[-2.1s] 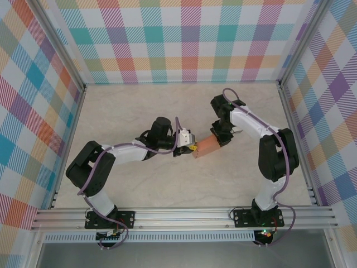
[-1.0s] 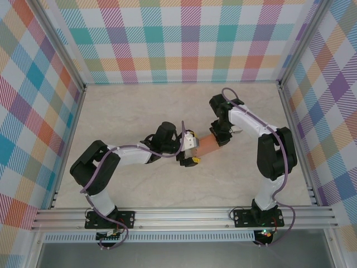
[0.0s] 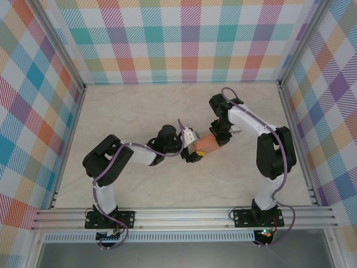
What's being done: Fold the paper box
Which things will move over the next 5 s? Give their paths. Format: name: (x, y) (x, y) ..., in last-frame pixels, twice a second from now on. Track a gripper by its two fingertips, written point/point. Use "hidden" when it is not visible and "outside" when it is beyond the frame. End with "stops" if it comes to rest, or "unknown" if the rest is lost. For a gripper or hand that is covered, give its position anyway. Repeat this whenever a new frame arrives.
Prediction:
robot's left gripper: (197, 135)/(204, 153) (182, 129)/(191, 144) (158, 119)/(174, 126) (174, 136)/(187, 148) (180, 133)/(192, 145) (183, 133)/(194, 145) (181, 125)/(191, 137) (186, 129)/(195, 140) (189, 130)/(197, 141) (190, 134)/(197, 143) (191, 135)/(197, 144)

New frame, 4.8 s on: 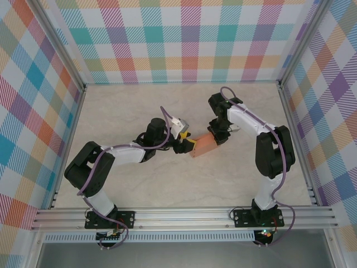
robot's left gripper: (191, 135)/(196, 143) (194, 137)/(201, 145) (193, 137)/(200, 144) (194, 139)/(199, 145) (194, 140)/(198, 145) (192, 139)/(198, 145) (190, 138)/(199, 143) (190, 138)/(198, 143) (190, 138)/(198, 143) (184, 132)/(193, 140) (181, 133)/(189, 140)

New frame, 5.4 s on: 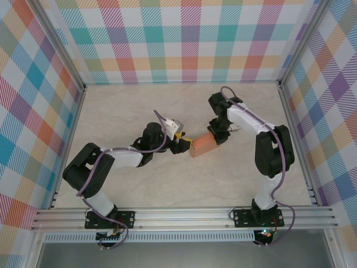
salmon paper box: (205, 144) (205, 144) (205, 144) (205, 144) (205, 144) (206, 144) (206, 143) (209, 142) (212, 142) stops
robot's left gripper: (186, 134)/(192, 141) (184, 133)/(193, 143) (185, 136)/(195, 151) (191, 139)/(200, 156) (195, 141)/(200, 151) (196, 142)/(199, 149) (196, 141)/(200, 148) (199, 141)/(202, 147) stops
robot's right gripper: (212, 137)/(215, 143) (212, 137)/(215, 142) (212, 137)/(215, 143) (211, 137)/(215, 143) (211, 137)/(215, 143) (212, 137)/(215, 142) (209, 134)/(214, 143) (215, 131)/(223, 145) (230, 115)/(241, 126) (221, 119)/(229, 126) (221, 123)/(229, 131)

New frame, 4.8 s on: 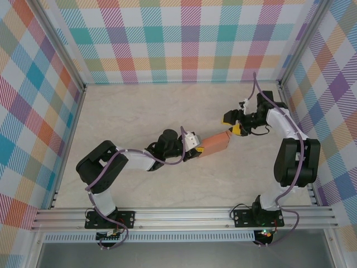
robot's right gripper: (221, 123)/(229, 130) (223, 124)/(228, 130) (222, 125)/(229, 132) (223, 123)/(229, 131) (223, 123)/(229, 131) (223, 123)/(229, 132) (224, 127)/(231, 136) (223, 129)/(231, 137) (224, 128)/(231, 136) (225, 132)/(233, 139) (231, 130)/(240, 138)

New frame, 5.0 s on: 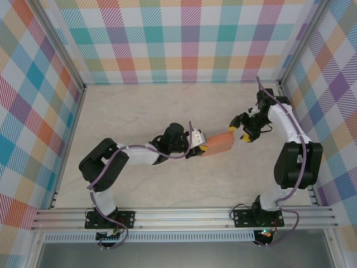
robot's right gripper: (231, 130)/(241, 138) (241, 124)/(245, 136) (234, 126)/(233, 142) (235, 122)/(236, 143) (230, 129)/(232, 142) (231, 133)/(232, 141) (233, 128)/(240, 139) (230, 127)/(234, 128) (232, 136)/(234, 137) (222, 126)/(224, 127) (207, 140)/(208, 140)

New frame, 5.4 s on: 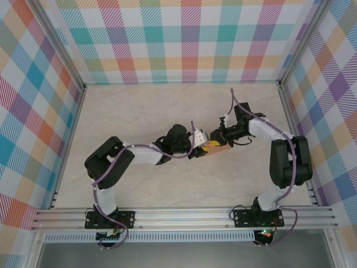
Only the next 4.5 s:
robot's left gripper: (205, 141)/(208, 149) (201, 148)/(205, 155) (200, 145)/(206, 153) (201, 145)/(205, 151) (202, 146)/(205, 151) (202, 146)/(206, 152) (202, 146)/(206, 151) (202, 146)/(205, 152) (201, 146)/(204, 152) (197, 140)/(200, 148)
robot's right gripper: (208, 142)/(208, 142) (206, 141)/(206, 141) (205, 140)/(205, 140) (205, 138)/(205, 138) (203, 141)/(203, 141) (207, 143)/(207, 143) (220, 130)/(220, 130) (222, 134)/(222, 134) (224, 129)/(224, 129) (229, 115)/(232, 121)

